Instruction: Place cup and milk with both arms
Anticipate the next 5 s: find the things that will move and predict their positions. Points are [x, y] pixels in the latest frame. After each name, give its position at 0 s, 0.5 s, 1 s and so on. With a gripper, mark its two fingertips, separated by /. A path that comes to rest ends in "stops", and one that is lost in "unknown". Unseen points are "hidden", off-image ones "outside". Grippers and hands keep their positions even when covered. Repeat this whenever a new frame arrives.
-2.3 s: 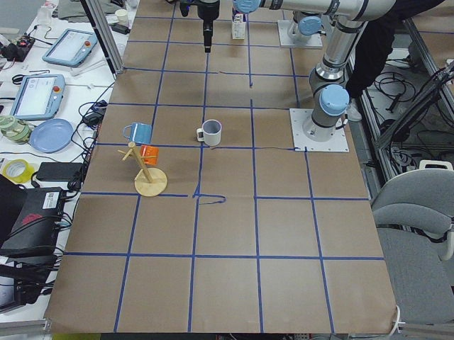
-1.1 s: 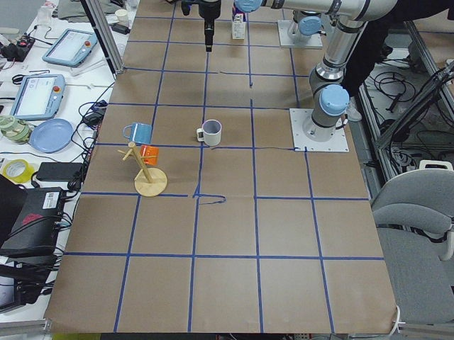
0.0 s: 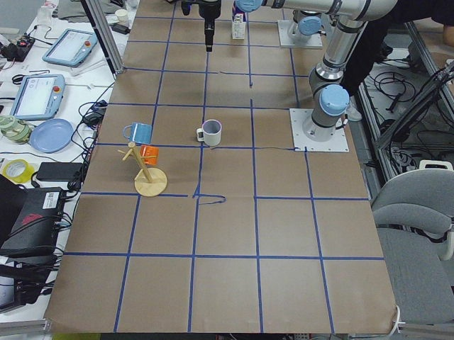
white mug: [211, 133] [211, 133] [211, 133] [211, 133] [210, 131] [210, 130] [213, 99] [218, 71] [227, 66] stops
left gripper: [209, 52]/[209, 47] [207, 65]/[207, 60] [206, 97]/[206, 91] [206, 125]/[206, 120] [208, 126]/[208, 121] [209, 127]/[209, 122] [213, 95]/[213, 91] [219, 67]/[219, 63] [228, 60]/[228, 57] [224, 58]/[224, 55] [217, 58]/[217, 54]

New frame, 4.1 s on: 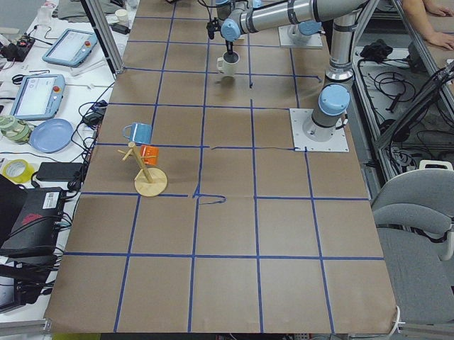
blue and white milk carton: [239, 21] [239, 21] [239, 21] [239, 21] [239, 21] [239, 21] [233, 20] [226, 20] [218, 19] [221, 26] [226, 35]
left gripper: [230, 59]/[230, 56] [223, 58]/[223, 55] [216, 58]/[216, 54] [210, 57]/[210, 53] stops
right gripper: outside outside outside outside outside [238, 9]/[238, 5] [232, 9]/[232, 5] [225, 9]/[225, 5] [218, 9]/[218, 4] [221, 15]/[221, 11] [226, 24]/[226, 20]

